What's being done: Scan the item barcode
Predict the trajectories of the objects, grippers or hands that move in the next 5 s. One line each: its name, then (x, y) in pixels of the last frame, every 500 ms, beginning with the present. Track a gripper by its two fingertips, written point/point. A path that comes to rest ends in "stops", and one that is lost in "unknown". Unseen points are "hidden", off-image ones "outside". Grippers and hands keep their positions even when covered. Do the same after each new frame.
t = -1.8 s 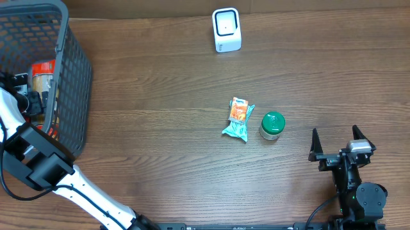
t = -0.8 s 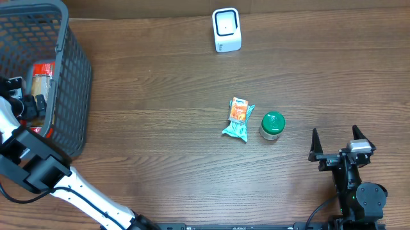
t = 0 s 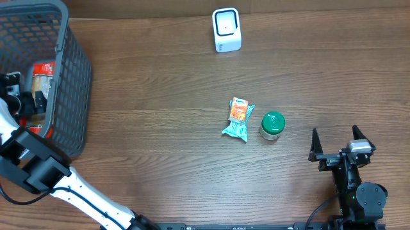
spaghetti packet with orange ends: (42, 100) (42, 100) (42, 100) (46, 102) (49, 103) (50, 104) (49, 104) (48, 102) (43, 94) (46, 94) (58, 103)
red stick sachet: (24, 111) (24, 111) (28, 114) (30, 115) (32, 115) (33, 115) (33, 115) hidden hidden hidden (35, 112)
robot's left gripper: (18, 110)/(46, 103) (24, 114)/(52, 108) (27, 115)/(54, 109) (35, 116)/(60, 110) (36, 115)/(61, 107) (38, 116)/(63, 108) (49, 115)/(59, 111) (50, 112)/(55, 110) (39, 92)/(43, 89) outside outside

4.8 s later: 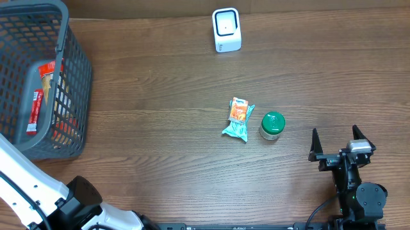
red stick sachet: (35, 112) (35, 112) (35, 112) (35, 112) (36, 110) (40, 107) (40, 107) (39, 108) (38, 109) (33, 100) hidden
robot's left gripper: outside outside/(22, 58) (20, 110)/(33, 103) (35, 120)/(38, 119) (38, 111)/(38, 111) (27, 89)/(31, 87) (24, 119)/(37, 109) (34, 114)/(45, 106) (42, 111)/(42, 111) (36, 103)/(36, 103) (42, 89)/(42, 89)

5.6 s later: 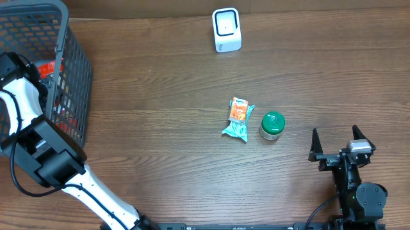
spaghetti packet with orange ends: (58, 103) (59, 102) (58, 102) (49, 93) (29, 78) (93, 78) (181, 114) (198, 128) (201, 129) stops
red stick sachet: hidden hidden hidden hidden hidden hidden hidden hidden (187, 129) (177, 128) (171, 127)
robot's left gripper: (47, 102)/(60, 94) (44, 104)/(68, 88) (48, 111)/(71, 96) (57, 100)/(59, 98) outside (89, 55)/(92, 54) (185, 119)/(188, 119) (196, 126)/(199, 125) (188, 130)/(216, 124) (167, 98)/(198, 92) (105, 108)/(133, 91)

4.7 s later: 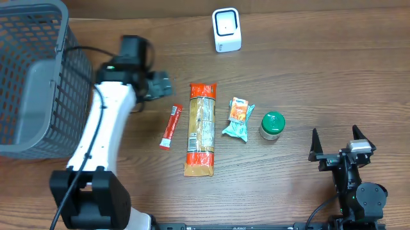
robot's left gripper: (137, 99)/(167, 89) (102, 108)/(130, 92) stops
robot's right gripper: (315, 130)/(353, 126) (315, 130)/(353, 126) (316, 129)/(352, 126) (313, 130)/(344, 126) (325, 115)/(361, 119) (301, 110)/(301, 110) (215, 119)/(226, 116) (185, 137)/(206, 128) (213, 89)/(235, 87) (228, 98)/(251, 96) (244, 105)/(256, 105)

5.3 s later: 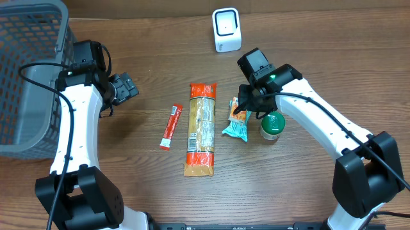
small orange packet: (238, 110) (238, 110) (237, 111) (236, 112) (233, 114) hidden hidden hidden (302, 88) hidden hidden
robot's right gripper: (243, 104)/(257, 105) (242, 112)/(253, 113) (238, 113)/(247, 114) (237, 114)/(246, 115) (233, 117)/(239, 118) (241, 117)/(241, 117) (256, 92)/(256, 92) (271, 83)/(271, 83) (294, 91)/(294, 91) (338, 101)/(338, 101) (337, 113)/(337, 113)

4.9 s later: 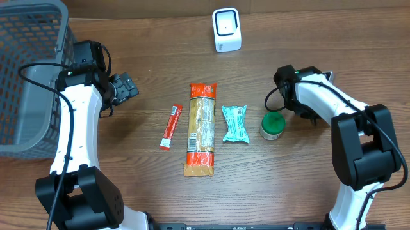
small orange packet: hidden hidden hidden hidden (316, 118) (316, 118) (317, 118) (312, 111) (302, 100) (305, 106) (309, 112)
robot's right gripper: (337, 111)/(337, 111) (331, 113)/(331, 113) (317, 119)/(319, 118) (316, 114)/(324, 113) (285, 107)/(309, 104) (306, 103)/(320, 105) (308, 112)/(315, 114) (314, 117)/(314, 117) (300, 89)/(300, 89) (302, 102)/(302, 102) (311, 109)/(312, 110)

